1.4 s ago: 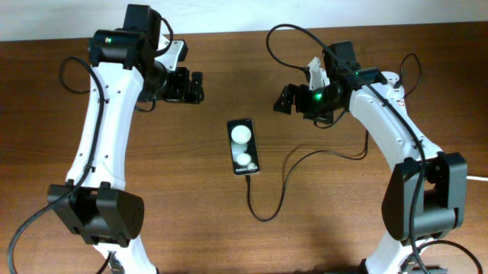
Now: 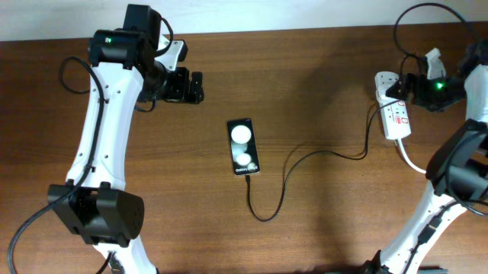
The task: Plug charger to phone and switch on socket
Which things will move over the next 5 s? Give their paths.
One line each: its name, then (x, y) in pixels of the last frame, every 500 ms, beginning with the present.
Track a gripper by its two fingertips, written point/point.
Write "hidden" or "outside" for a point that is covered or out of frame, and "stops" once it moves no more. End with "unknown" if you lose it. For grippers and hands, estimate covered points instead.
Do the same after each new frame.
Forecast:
robot's right gripper: (386, 93)/(411, 101) (376, 94)/(400, 100) (376, 93)/(398, 102) (376, 88)/(398, 96) (381, 88)/(404, 98) (374, 95)/(400, 103) (374, 93)/(399, 100) (374, 95)/(397, 103) (401, 91)/(428, 105) (424, 91)/(461, 105) (424, 91)/(461, 105)

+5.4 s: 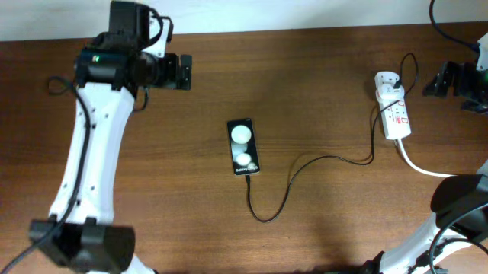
robot's left gripper: (149, 70)/(189, 73) (127, 128)/(172, 132) (116, 174)/(156, 166) (121, 176)/(161, 171) (129, 174)/(170, 174) stops
robot's right gripper: (424, 91)/(461, 105) (425, 91)/(462, 105) (424, 91)/(462, 105) (424, 92)/(462, 105) (425, 92)/(462, 105) (425, 92)/(462, 105) (412, 83)/(448, 92) (345, 105)/(386, 92) (339, 152)/(382, 137) (348, 164)/(388, 161) (351, 164)/(393, 162)

